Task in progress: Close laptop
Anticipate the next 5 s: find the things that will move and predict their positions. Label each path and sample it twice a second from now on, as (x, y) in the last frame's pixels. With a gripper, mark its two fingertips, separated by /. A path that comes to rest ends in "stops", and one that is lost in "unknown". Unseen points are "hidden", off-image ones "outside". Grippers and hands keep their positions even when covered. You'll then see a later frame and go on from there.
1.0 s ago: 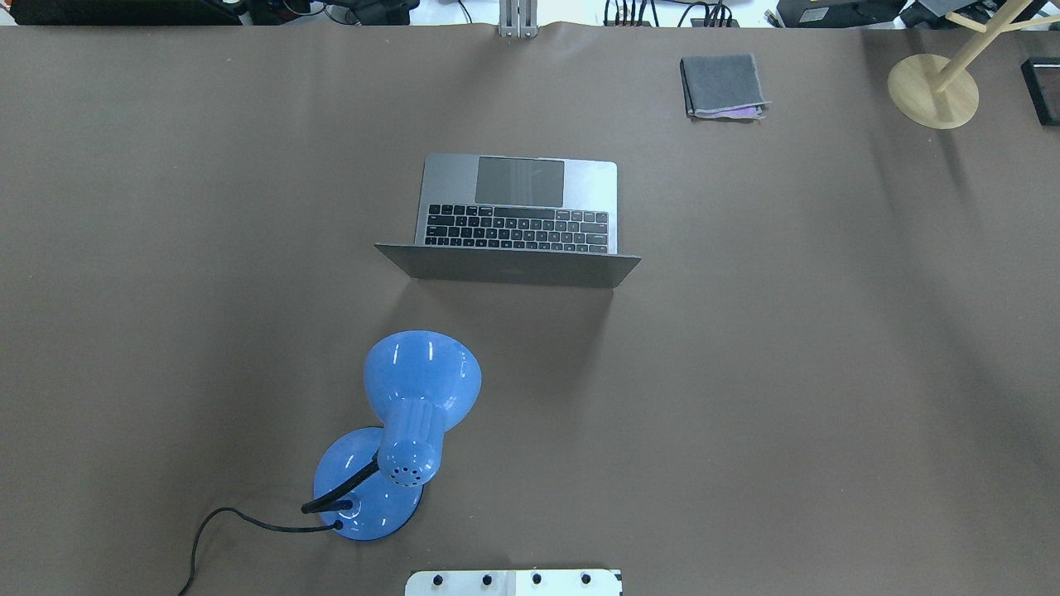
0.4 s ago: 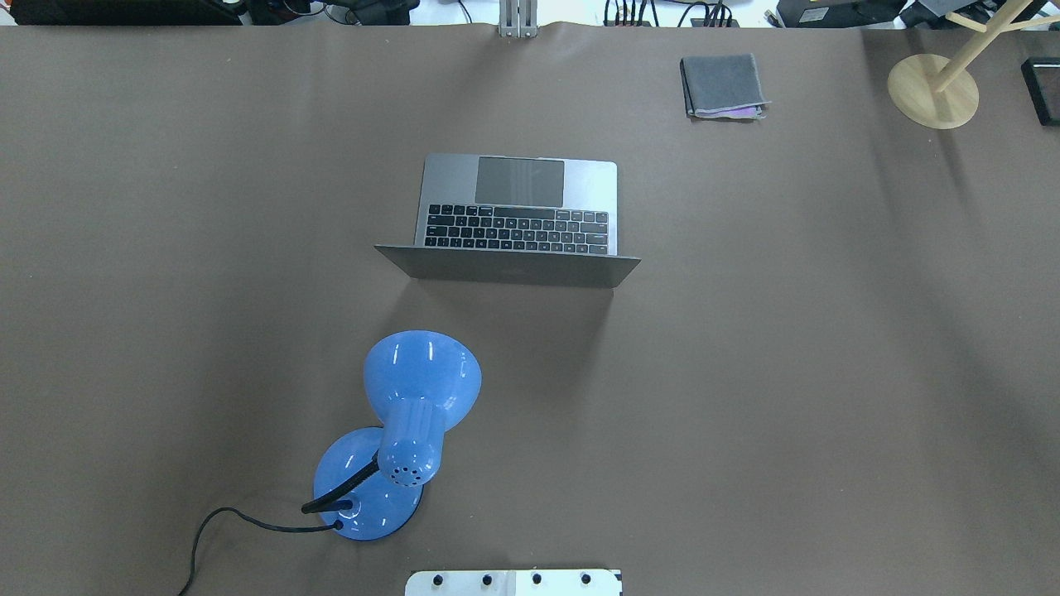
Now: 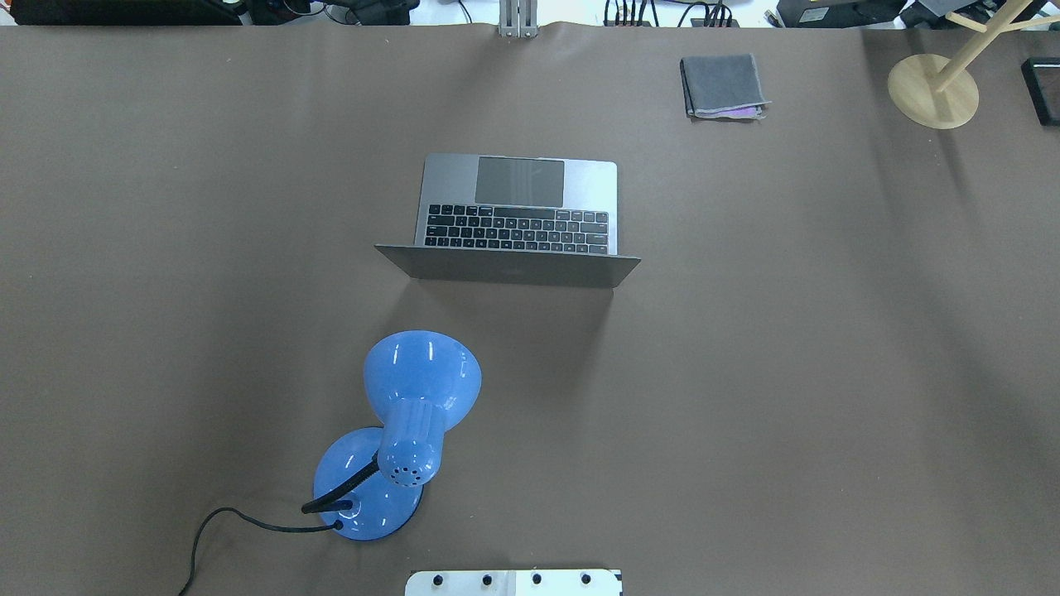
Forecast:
robot's left gripper: outside outside outside outside (22, 236)/(87, 217) (225, 294)/(275, 281) (343, 311)/(357, 307) (388, 301)/(388, 301) (403, 282)/(403, 282) (409, 264)/(409, 264) (419, 232)/(419, 232)
robot's right gripper: outside outside outside (997, 231)/outside (822, 278)/(898, 279) (684, 336)/(751, 341) (665, 346)/(675, 347) (641, 328)/(641, 328) (620, 298)/(620, 298) (609, 271)/(609, 271) (598, 227)/(598, 227)

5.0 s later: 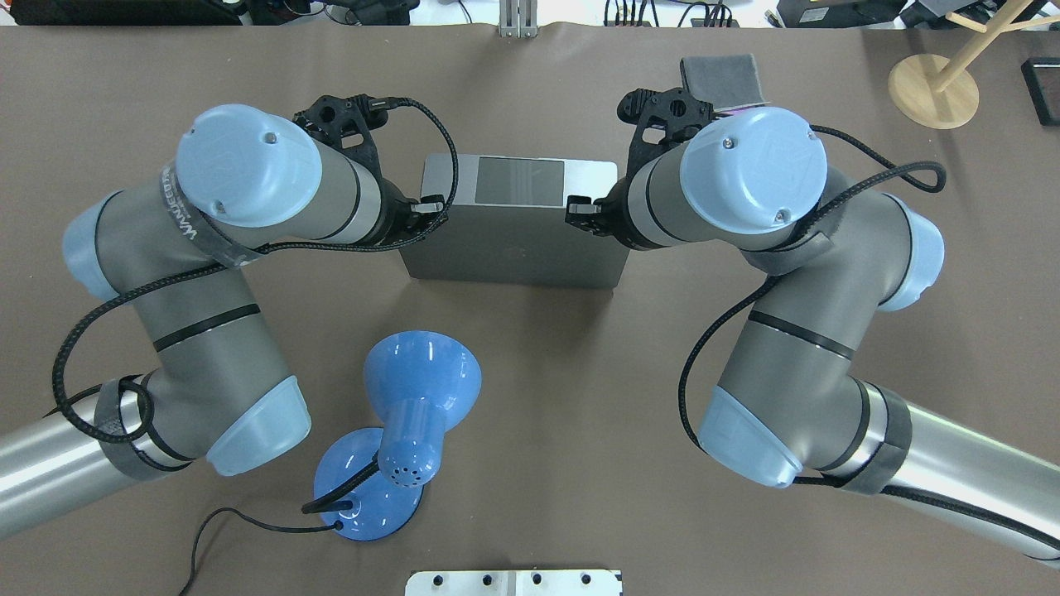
robot's left gripper: (419, 232)/(419, 232) (420, 189)/(420, 189) (433, 169)/(433, 169) (439, 172)/(439, 172) (422, 156)/(422, 156) (253, 156)/(253, 156) outside outside outside outside outside
robot's right gripper: (598, 227)/(598, 227) (582, 181)/(582, 181) (574, 172)/(574, 172) (568, 174)/(568, 174) (593, 152)/(593, 152) (765, 125)/(765, 125) (999, 171)/(1000, 171) outside outside stops

